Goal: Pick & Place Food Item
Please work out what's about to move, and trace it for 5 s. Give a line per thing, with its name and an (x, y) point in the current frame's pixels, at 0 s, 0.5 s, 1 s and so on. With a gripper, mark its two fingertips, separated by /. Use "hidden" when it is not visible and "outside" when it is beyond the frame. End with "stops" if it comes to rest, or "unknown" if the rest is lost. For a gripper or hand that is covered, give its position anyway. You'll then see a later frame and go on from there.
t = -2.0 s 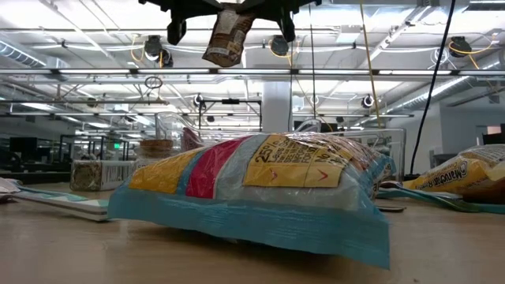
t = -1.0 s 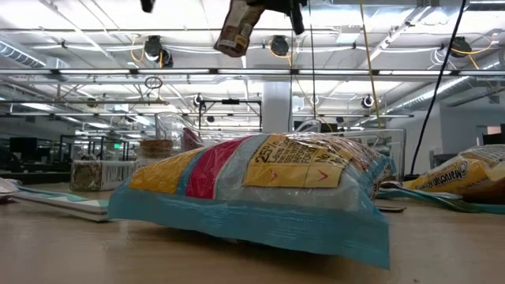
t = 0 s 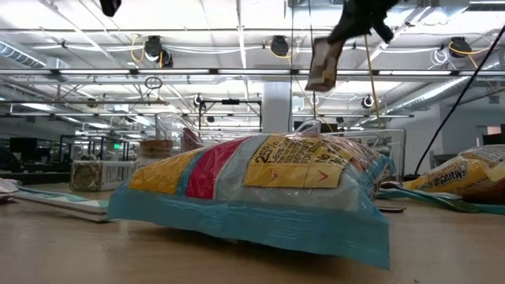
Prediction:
brown snack packet: (324, 65) (341, 106) (349, 128) (352, 142) hidden hidden hidden hidden hidden hidden hidden
robot's left gripper: outside (170, 9)/outside (190, 17)/(191, 2) (192, 18)/(192, 3) (193, 16)/(193, 1) (193, 15)/outside (193, 15)/outside (193, 15)/outside (193, 15)/outside (193, 15)/outside outside
robot's right gripper: (329, 48)/(329, 48) (342, 85)/(342, 85) (350, 108)/(350, 108) (354, 123)/(354, 123) (347, 141)/(347, 141) (350, 141)/(350, 141) (347, 137)/(347, 137) (350, 141)/(350, 141) (350, 141)/(351, 141) (338, 126)/(345, 129) (322, 58)/(327, 67)

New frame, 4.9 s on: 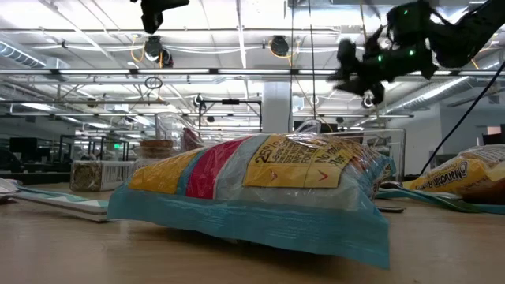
blue and yellow food bag: (259, 195) (259, 195) (259, 195) (259, 195) (259, 195) (259, 195) (259, 195) (259, 195) (259, 195) (276, 196) (298, 197)
robot's left gripper: (190, 2)/outside outside outside outside outside outside outside outside outside outside outside
robot's right gripper: (325, 74)/(331, 81) (308, 7)/(309, 20) outside outside outside/(223, 7) outside outside outside outside outside outside

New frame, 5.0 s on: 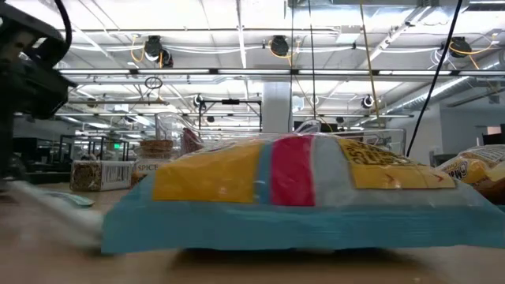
white-handled utensil: (49, 210) (92, 99) (173, 6) hidden hidden hidden hidden hidden (294, 2) (281, 4) (260, 10)
robot's right gripper: outside outside outside outside outside outside outside/(264, 0) outside (260, 1)/(261, 2) (250, 10)/(250, 11) (242, 16)/(242, 18)

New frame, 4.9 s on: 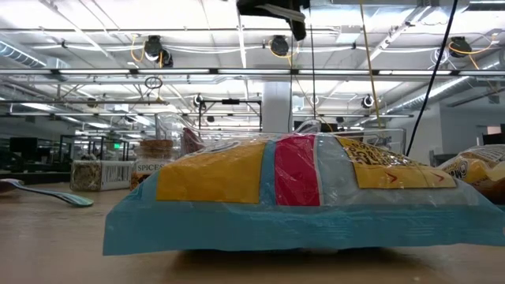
white-handled utensil: (264, 7) (245, 20) (225, 47) (217, 77) hidden hidden hidden hidden hidden hidden hidden
robot's right gripper: (241, 11)/(241, 13) (235, 23)/(235, 25) (210, 54)/(211, 55) (217, 86)/(218, 87) (221, 123)/(221, 123) (223, 143)/(224, 143) (224, 157)/(225, 158) (231, 169)/(232, 169) (232, 171)/(233, 171) (231, 171)/(233, 171) (214, 151)/(222, 155)

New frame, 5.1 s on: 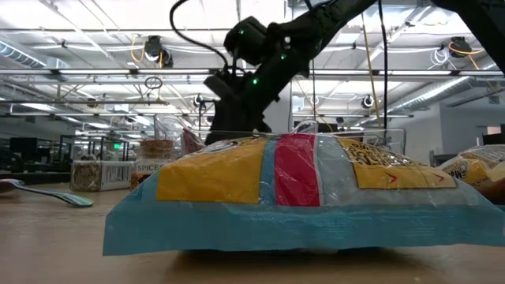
robot's left gripper: outside outside outside (121, 14)/outside (104, 76)/(108, 49) (56, 78)/(61, 50) outside (29, 117)/outside (37, 159)/outside (13, 189)/outside (18, 196)/outside
robot's right gripper: (208, 138)/(217, 143) (192, 78)/(201, 90) outside/(188, 13) outside outside outside outside outside outside outside outside

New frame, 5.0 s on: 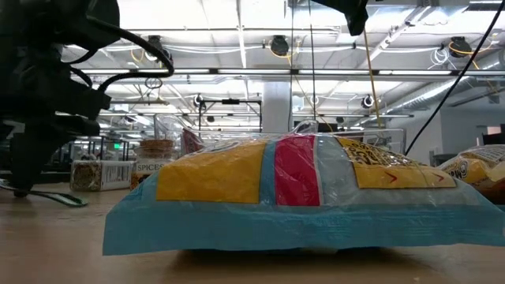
iridescent metal spoon: (33, 192) (21, 171) (47, 82) (79, 2) hidden hidden hidden hidden hidden hidden (224, 129)
glass spice jar with cork lid: (155, 169) (155, 169) (155, 169) (155, 169) (155, 169) (155, 169) (155, 169) (155, 169) (155, 169) (155, 169) (129, 171)
robot's left gripper: (18, 196)/outside outside (10, 103)/(8, 101) outside outside outside outside outside outside outside outside

